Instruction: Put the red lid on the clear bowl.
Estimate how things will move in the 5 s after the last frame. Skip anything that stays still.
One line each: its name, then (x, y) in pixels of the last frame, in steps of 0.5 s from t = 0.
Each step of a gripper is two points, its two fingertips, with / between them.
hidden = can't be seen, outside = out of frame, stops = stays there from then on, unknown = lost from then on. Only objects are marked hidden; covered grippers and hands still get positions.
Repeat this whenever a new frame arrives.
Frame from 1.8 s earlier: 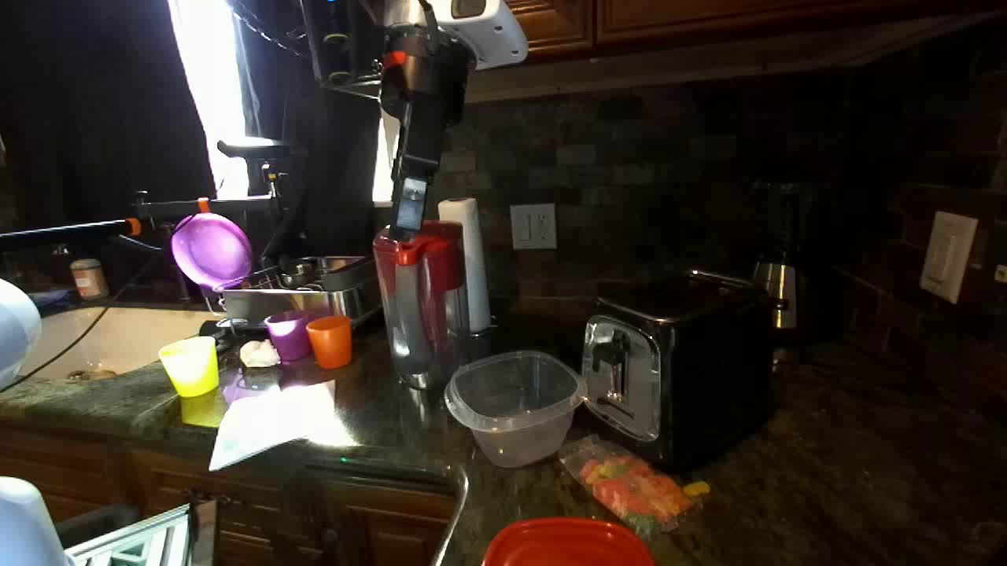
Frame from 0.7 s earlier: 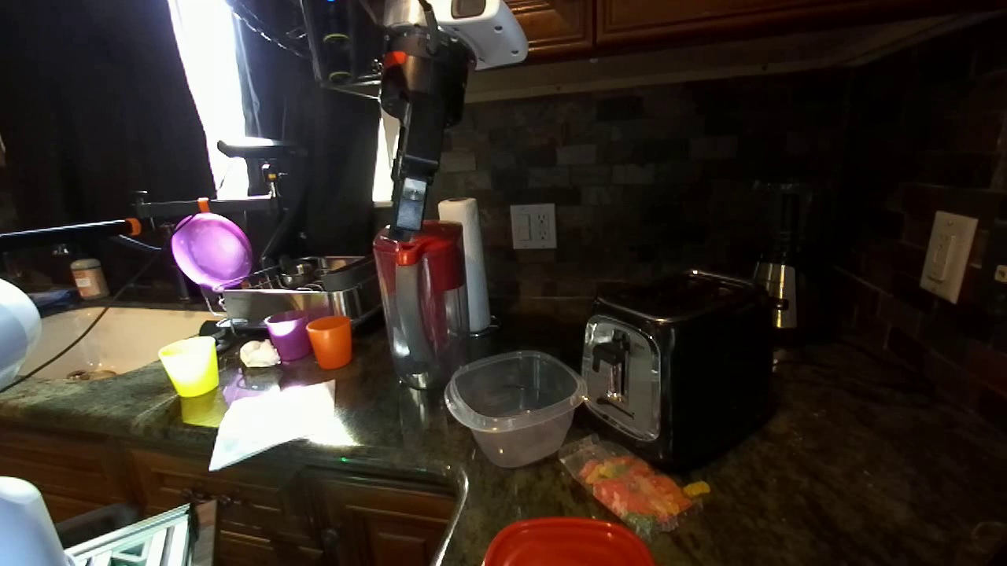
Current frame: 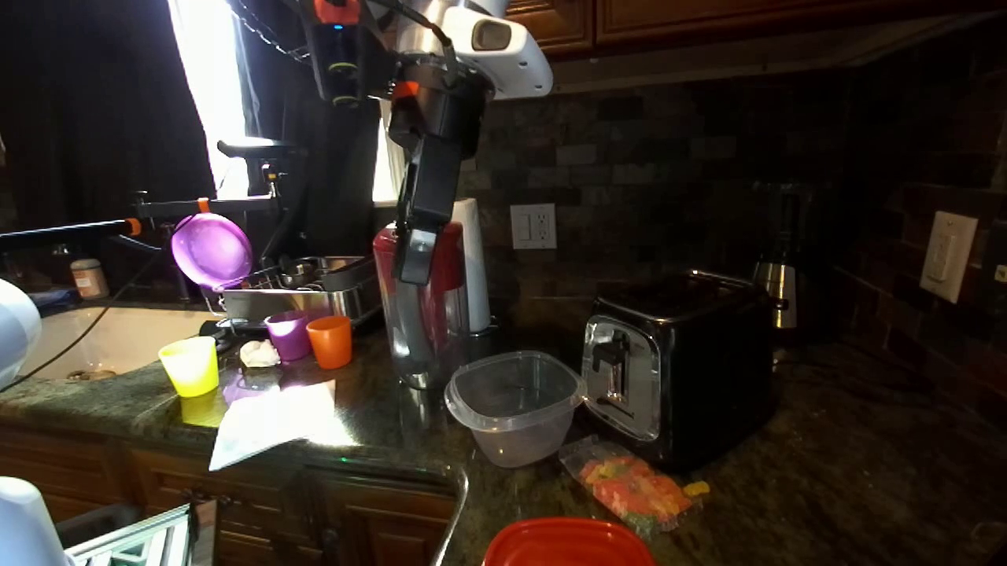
gripper: (413, 283)/(402, 279) (488, 357)/(436, 339) (524, 439)/(436, 402) (526, 502)/(431, 448) (528, 506)/(433, 451) outside/(456, 505) outside/(477, 538) outside outside outside outside

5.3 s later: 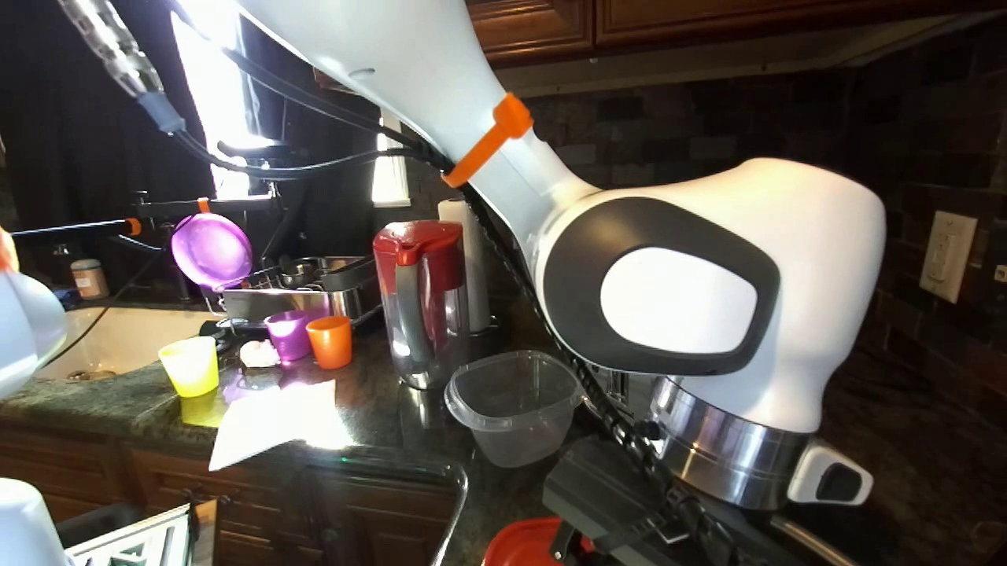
red plastic lid: (568, 558) (568, 558) (568, 558) (563, 558) (554, 559) (545, 559) (541, 557) (535, 551) (524, 537) (511, 513) (496, 476)
gripper: outside outside outside outside outside outside outside outside outside outside (582, 547)/(558, 528)

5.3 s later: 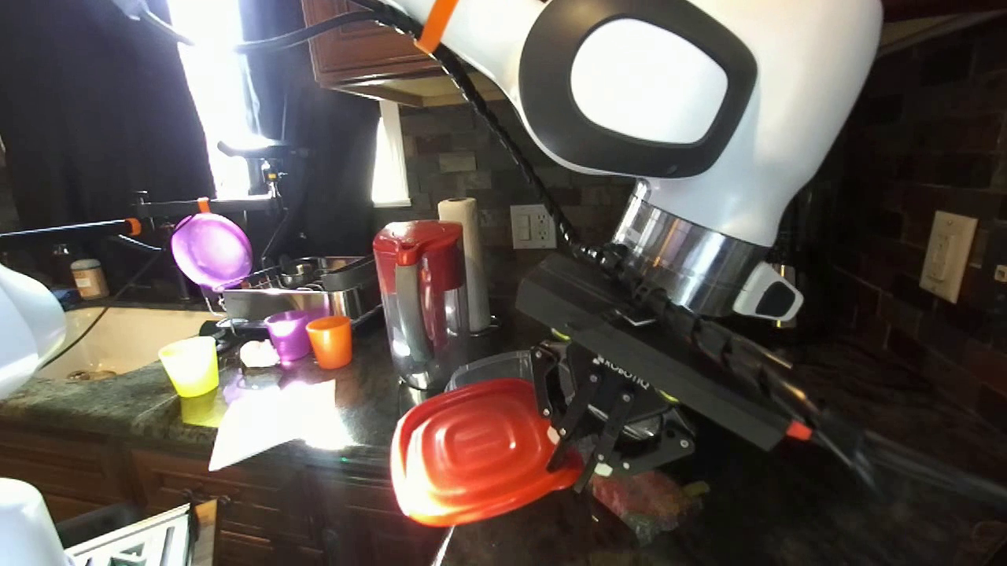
red plastic lid: (486, 451) (497, 415) (508, 379) stops
gripper: (577, 488)/(555, 473) (572, 420)/(553, 409) (583, 381)/(566, 373) (588, 390)/(571, 383) (586, 391)/(569, 384) (587, 385)/(570, 379) (590, 384)/(573, 378) (592, 388)/(558, 376) (602, 387)/(536, 363) (572, 385)/(507, 357) (546, 354)/(482, 328)

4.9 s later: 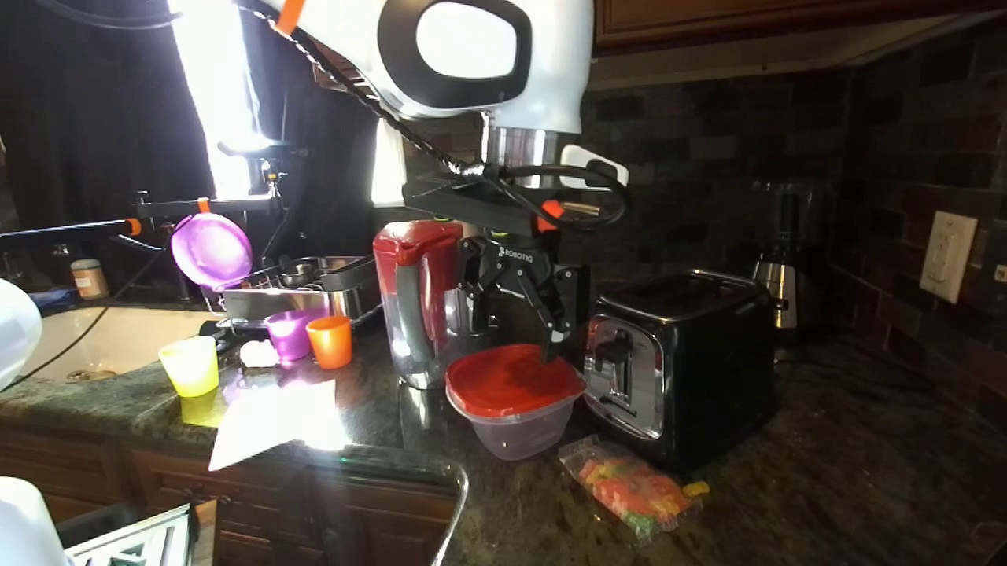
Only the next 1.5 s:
gripper: (547, 360)/(483, 333) (535, 324)/(471, 305) (520, 309)/(459, 293) (503, 305)/(444, 289)

